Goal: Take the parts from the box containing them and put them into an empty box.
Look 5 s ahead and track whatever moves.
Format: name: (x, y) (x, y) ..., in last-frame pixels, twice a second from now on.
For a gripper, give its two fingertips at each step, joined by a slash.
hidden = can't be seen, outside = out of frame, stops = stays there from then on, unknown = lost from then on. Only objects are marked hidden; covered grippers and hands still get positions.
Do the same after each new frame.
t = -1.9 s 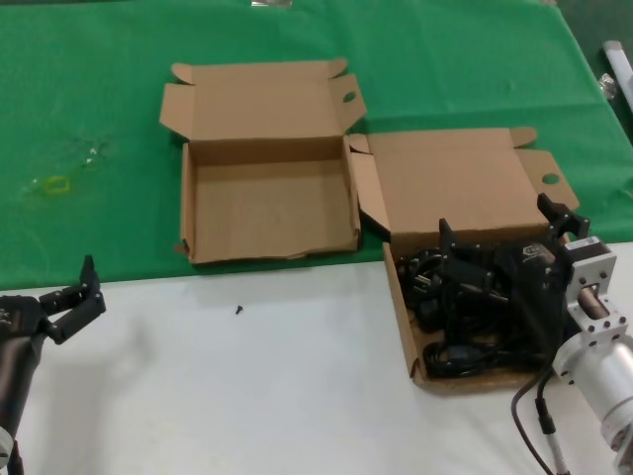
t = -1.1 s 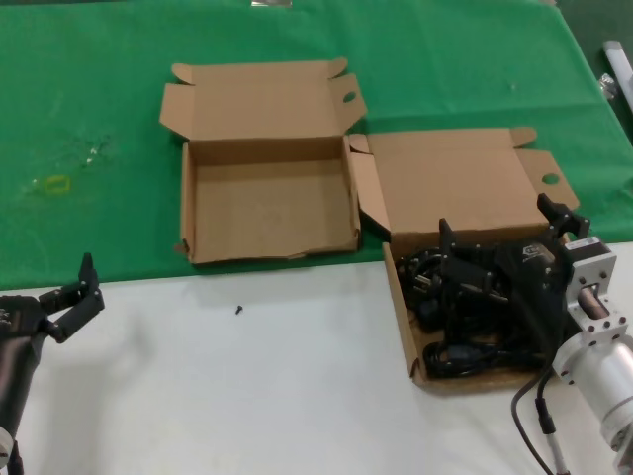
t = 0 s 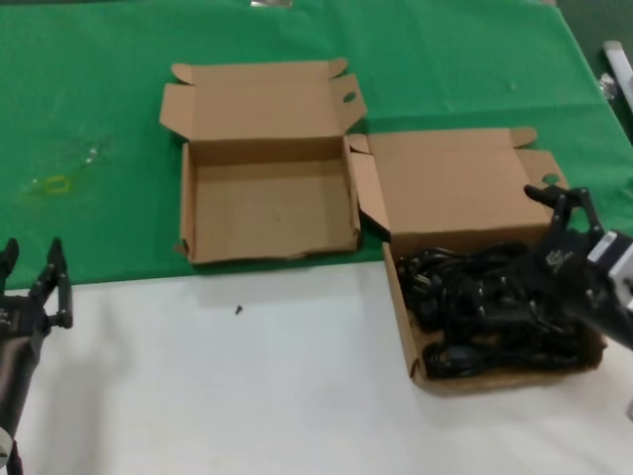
black bundled power cord: (485, 295) (485, 295) (485, 295) (485, 294) (485, 293) (485, 291) (487, 234) (453, 180) (371, 163) (309, 163) (278, 168)
robot's left gripper: (15, 250)/(59, 247) (29, 246)/(46, 245) (34, 246)/(42, 245) stops
robot's right gripper: (462, 271)/(530, 193) (523, 325)/(537, 221) (530, 334)/(525, 234) (520, 322)/(516, 235) (513, 315)/(510, 252) (510, 302)/(508, 276) (515, 257)/(516, 242) (456, 187)/(459, 172) (371, 173)/(373, 159) (308, 174)/(309, 159) (275, 177)/(275, 163)

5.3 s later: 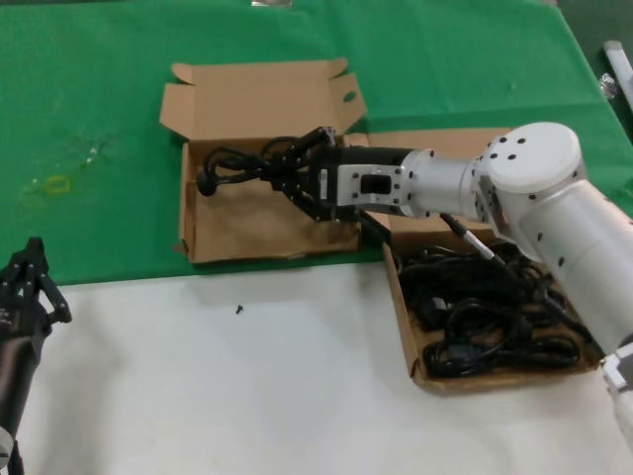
black bundled power cord: (273, 171) (275, 179) (276, 185) stops
robot's left gripper: (34, 246)/(42, 245) (34, 246)/(42, 245) (34, 246)/(42, 245) (34, 246)/(42, 245) (30, 246)/(46, 245) (16, 249)/(59, 247) outside/(79, 252) outside/(87, 256) stops
robot's right gripper: (270, 177)/(270, 164) (275, 189)/(275, 168) (285, 186)/(288, 143) (300, 188)/(310, 115) (304, 200)/(326, 112) (316, 207)/(359, 125) (340, 211)/(403, 142) (377, 216)/(455, 164) (424, 223)/(514, 190) (448, 226)/(542, 202) (448, 226)/(542, 202)

